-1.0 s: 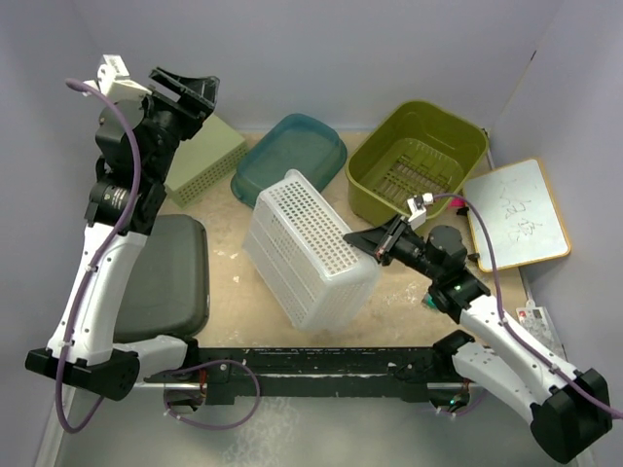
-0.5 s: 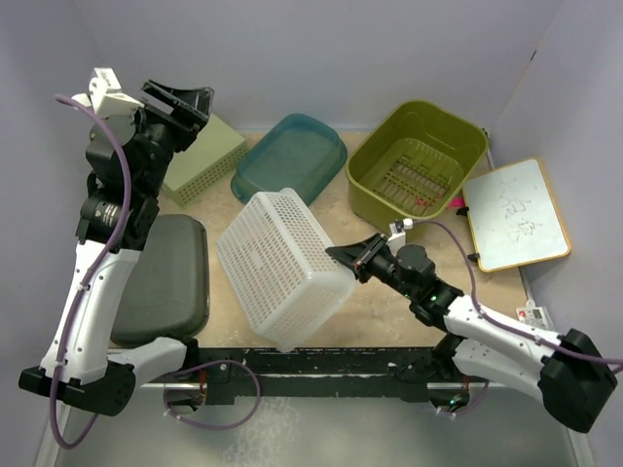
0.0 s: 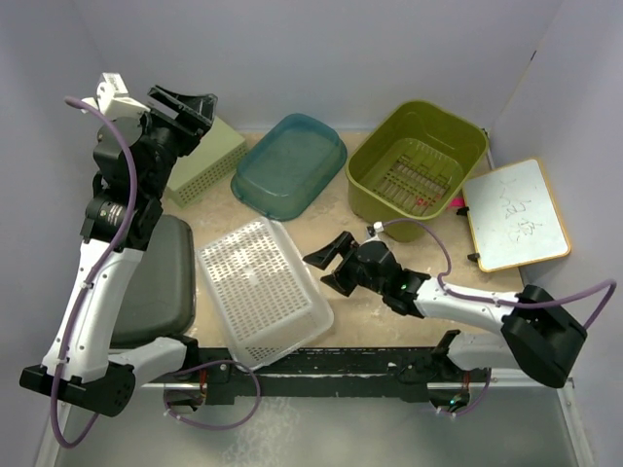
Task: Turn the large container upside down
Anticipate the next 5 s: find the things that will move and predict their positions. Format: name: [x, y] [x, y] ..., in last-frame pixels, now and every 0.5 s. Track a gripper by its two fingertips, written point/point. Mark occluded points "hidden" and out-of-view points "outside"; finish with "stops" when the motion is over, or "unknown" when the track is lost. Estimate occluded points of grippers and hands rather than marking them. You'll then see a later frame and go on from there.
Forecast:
large olive green tub: [416, 167] [416, 167] [416, 167] [417, 168] [417, 162] [402, 151] [376, 153] [360, 168] [355, 177] [363, 185] [378, 196]
teal plastic tub: [289, 166] [289, 166] [289, 166] [289, 166] [289, 166] [289, 166] [288, 166] [286, 166] [281, 167] [271, 168] [271, 168]
pale green perforated basket: [193, 159] [193, 159] [193, 159] [193, 159] [193, 159] [193, 159] [193, 158] [192, 158] [187, 158] [177, 159] [176, 159]
robot's left gripper: [195, 115]/[212, 96] [214, 127]/[233, 111] [232, 144]/[254, 131] [224, 156]/[247, 144] [226, 162]/[249, 150] [232, 167]/[253, 156] [238, 174]/[259, 163] [229, 170]/[251, 157] [235, 171]/[257, 160] [246, 169]/[267, 159] [264, 172]/[284, 164]
robot's right gripper: [305, 258]/[321, 277] [335, 207]/[367, 217] [347, 137]/[381, 146] [357, 148]/[369, 151] [355, 154]/[363, 156] [369, 144]/[370, 144] [363, 146]/[364, 147] [353, 162]/[354, 163] [371, 167]/[370, 168] [404, 200]/[404, 201] [429, 227]/[422, 236]

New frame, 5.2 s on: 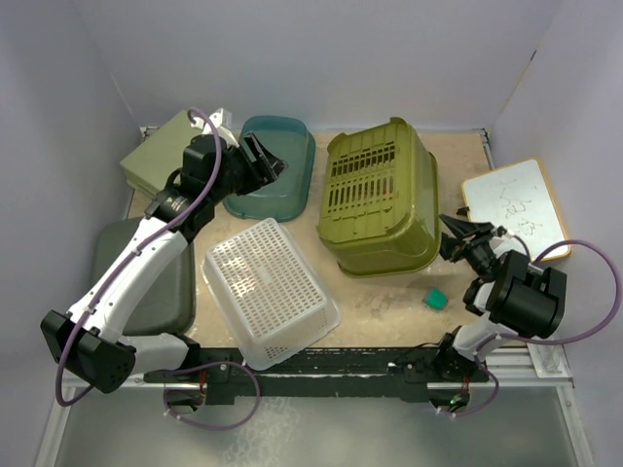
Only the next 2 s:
large olive green tub: [380, 198] [389, 204] [395, 206] stops
robot's left gripper: [265, 173]/[285, 164] [286, 185]/[307, 178] [288, 188]/[310, 182] [250, 198]/[276, 197] [221, 213]/[250, 210]
robot's right gripper: [442, 215]/[432, 227] [467, 196]/[460, 221] [483, 207]/[490, 239] [406, 162]/[435, 169] [422, 206]/[456, 215]

